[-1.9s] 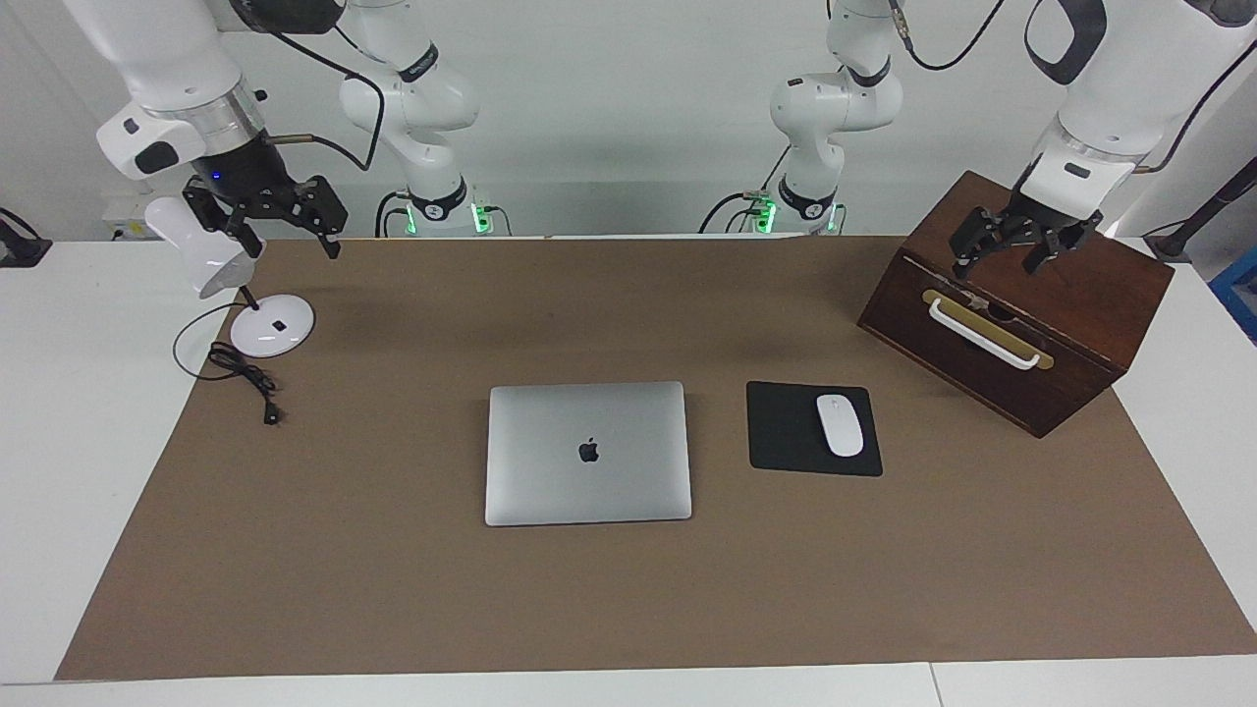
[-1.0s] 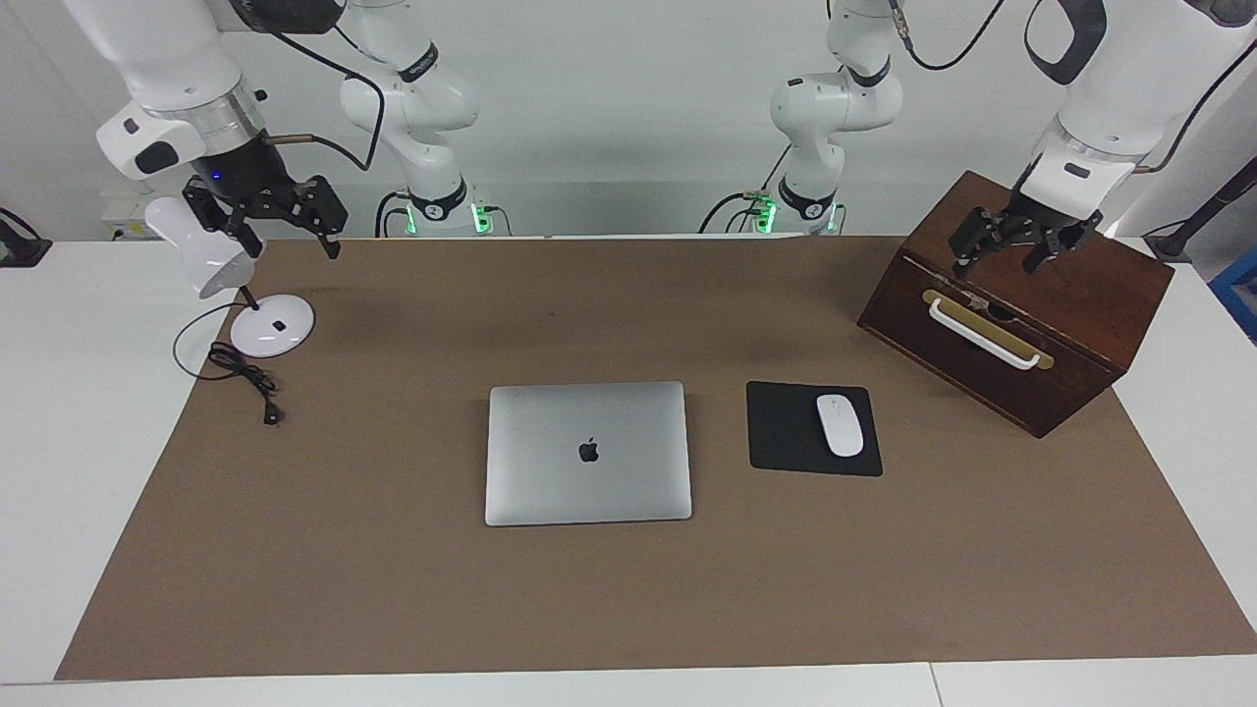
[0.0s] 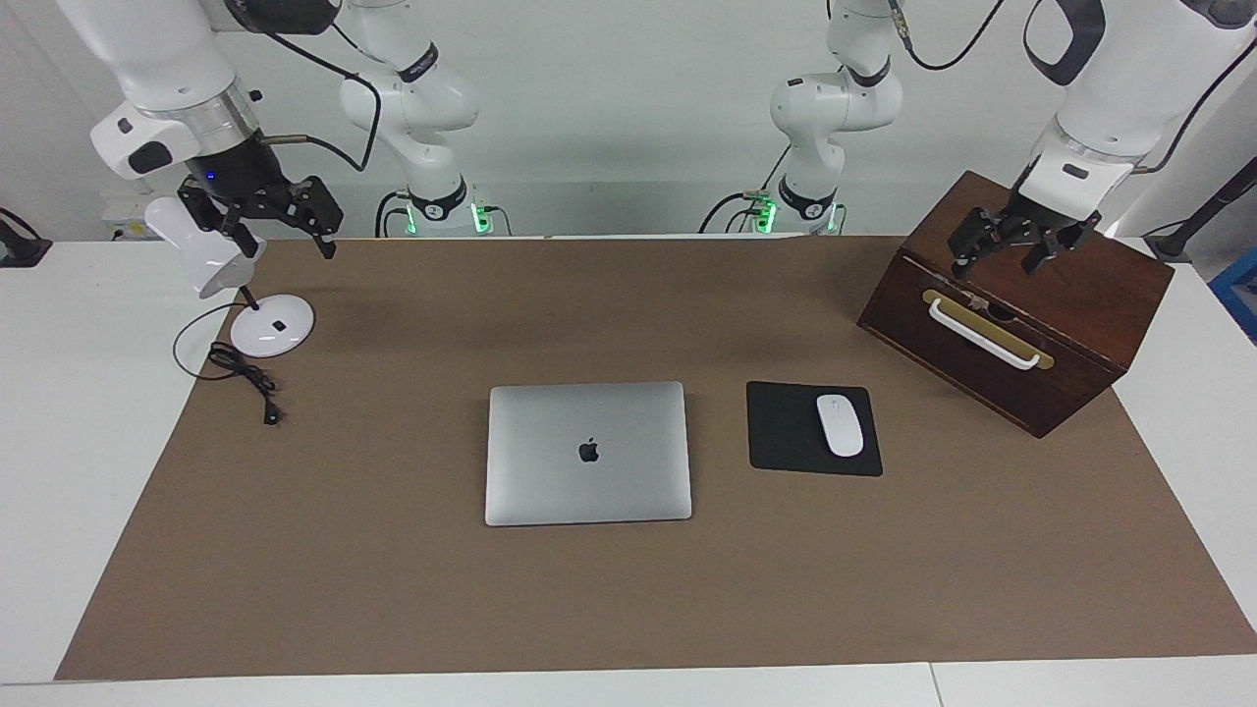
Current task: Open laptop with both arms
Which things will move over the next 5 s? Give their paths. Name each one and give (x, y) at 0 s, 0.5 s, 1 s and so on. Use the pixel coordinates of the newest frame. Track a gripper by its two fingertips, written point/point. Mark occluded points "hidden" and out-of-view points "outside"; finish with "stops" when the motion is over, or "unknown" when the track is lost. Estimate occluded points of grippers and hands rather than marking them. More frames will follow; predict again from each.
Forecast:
robot's left gripper: (962, 272)/(1026, 267) (972, 279)/(999, 275) (979, 275)/(979, 275) (949, 272)/(950, 271) (911, 277)/(911, 277) (884, 289)/(884, 288) (868, 290)/(868, 290) (846, 302)/(846, 302) (818, 319)/(818, 318) (774, 335)/(774, 334) (744, 348)/(744, 348)
robot's right gripper: (255, 251)/(328, 253) (254, 251)/(327, 253) (254, 251)/(327, 253) (255, 251)/(327, 252) (257, 249)/(329, 250) (271, 250)/(344, 249) (302, 245)/(374, 241) (348, 243)/(419, 234) (395, 245)/(462, 230) (427, 257)/(489, 237) (448, 271)/(504, 247)

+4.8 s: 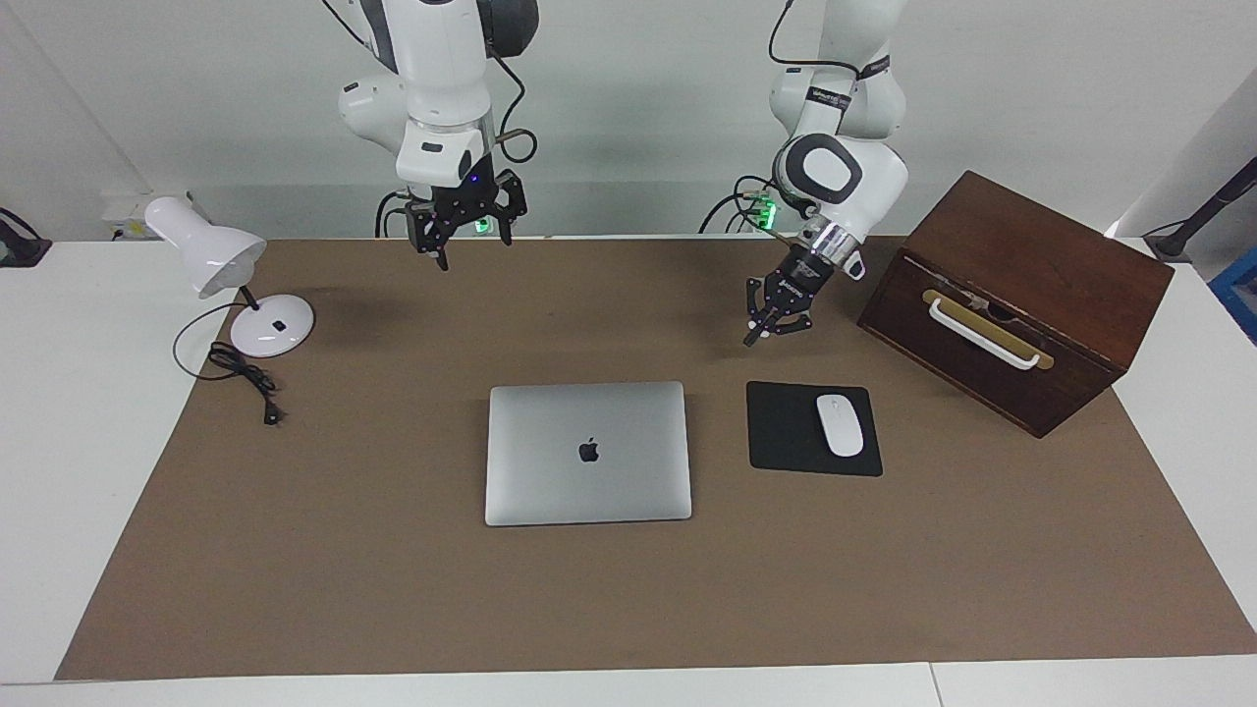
robot's left gripper: (749, 346)/(748, 345) (717, 356)/(717, 355) (700, 371)/(700, 371) (687, 383)/(687, 382) (677, 394)/(677, 394) (675, 400)/(674, 400) (674, 406)/(673, 406) (669, 410)/(668, 409) stops
robot's right gripper: (444, 265)/(503, 243) (466, 281)/(514, 256) (475, 300)/(516, 273) (496, 317)/(528, 289) (497, 320)/(528, 292) (498, 320)/(529, 292) (510, 330)/(537, 302) (532, 348)/(552, 320) (545, 361)/(560, 332) (554, 373)/(565, 345) (567, 380)/(575, 352)

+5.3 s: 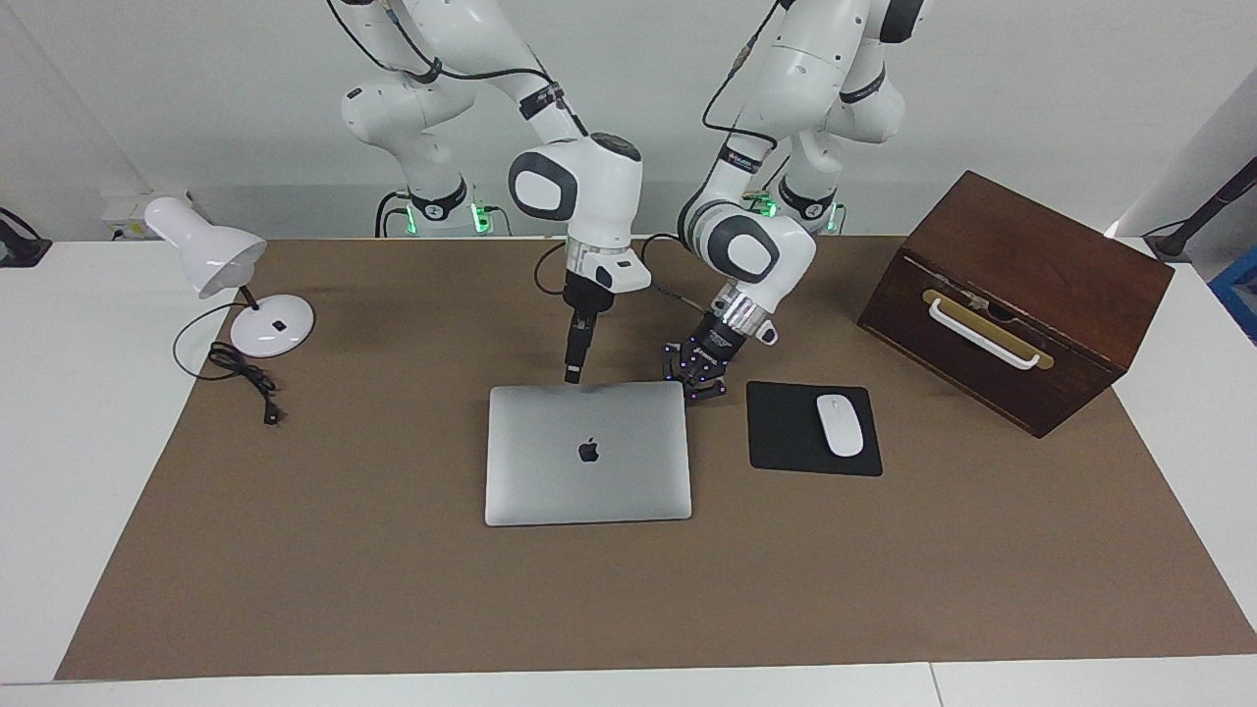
robot's right gripper: (576, 383)/(583, 355) (583, 399)/(588, 372) (584, 411)/(591, 384) (584, 417)/(591, 389) (584, 419)/(591, 392) (581, 423)/(590, 396) (572, 435)/(585, 408) stops

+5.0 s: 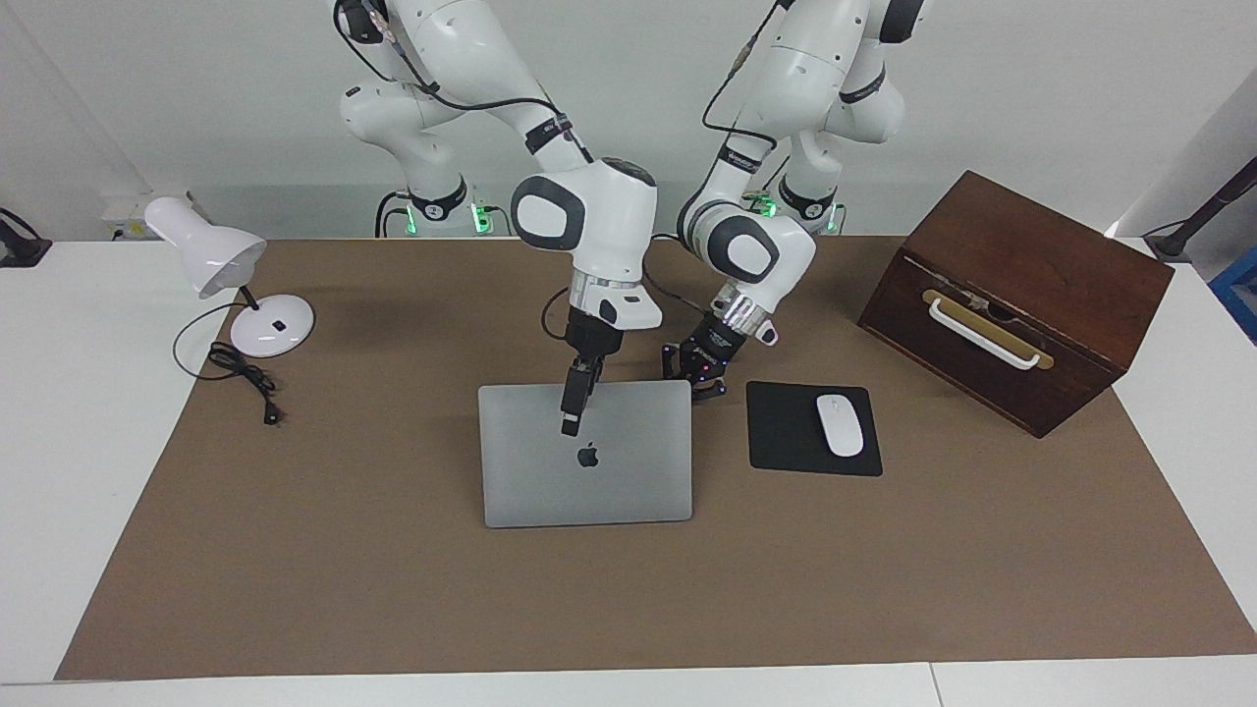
robot's right gripper: (570, 432)/(583, 405) (571, 434)/(583, 406) (570, 436)/(582, 408) (572, 440)/(581, 410) (572, 442)/(581, 413) (574, 443)/(580, 413) (571, 447)/(576, 417) (569, 448)/(574, 418) (568, 451)/(571, 421) stops

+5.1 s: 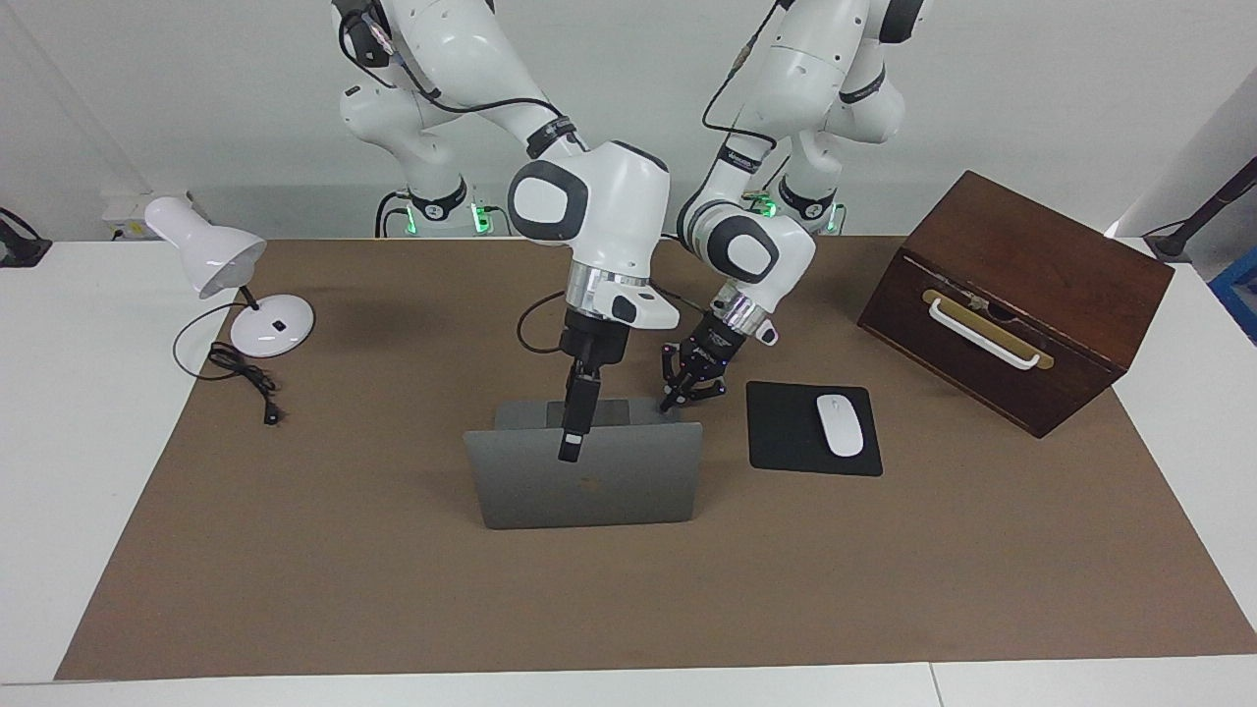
robot's left gripper: (664, 411)/(664, 411) (664, 411)/(664, 411) (664, 411)/(664, 410) (664, 411)/(663, 410) (664, 411)/(663, 410) (664, 411)/(663, 410) (664, 411)/(663, 410) (664, 411)/(663, 410) (664, 410)/(664, 410) (676, 411)/(675, 411) (695, 406)/(694, 406)
robot's right gripper: (567, 458)/(569, 430) (566, 466)/(565, 439) (560, 477)/(559, 450) (561, 483)/(559, 457) (563, 488)/(559, 462) (563, 490)/(559, 464) (554, 477)/(558, 448) (545, 457)/(559, 425) (551, 428)/(574, 396) (520, 390)/(557, 358) (459, 353)/(519, 325)

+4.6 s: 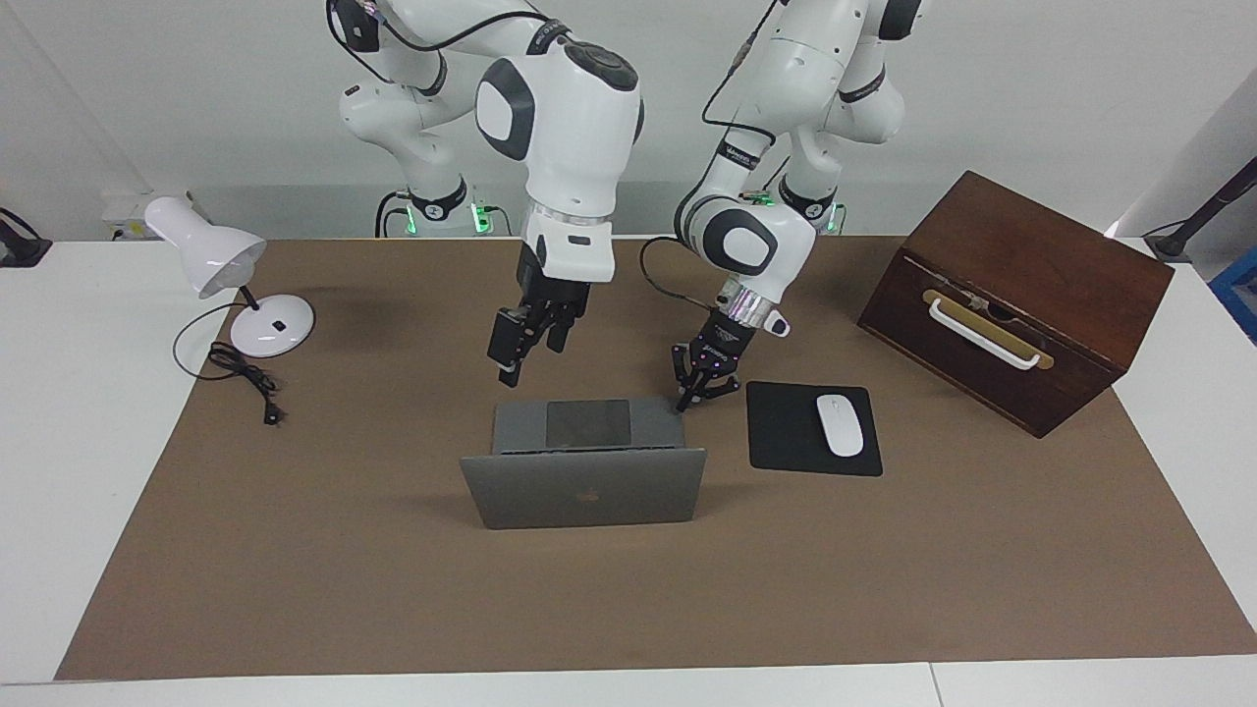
robot's left gripper: (681, 412)/(680, 412) (699, 404)/(698, 404) (746, 420)/(746, 419) (801, 443)/(800, 442) (874, 458)/(874, 458) (932, 444)/(932, 444) (997, 401)/(997, 401) (1018, 353)/(1018, 352) (1016, 280)/(1017, 280) (1009, 252)/(1021, 243) (995, 263)/(1038, 234)
robot's right gripper: (508, 380)/(552, 350) (443, 341)/(508, 315) (399, 313)/(476, 298) (334, 296)/(416, 286) (278, 287)/(360, 284) (249, 282)/(329, 283) (256, 265)/(332, 268) (264, 238)/(338, 241) (275, 245)/(344, 245) (268, 246)/(338, 244) (263, 246)/(335, 245)

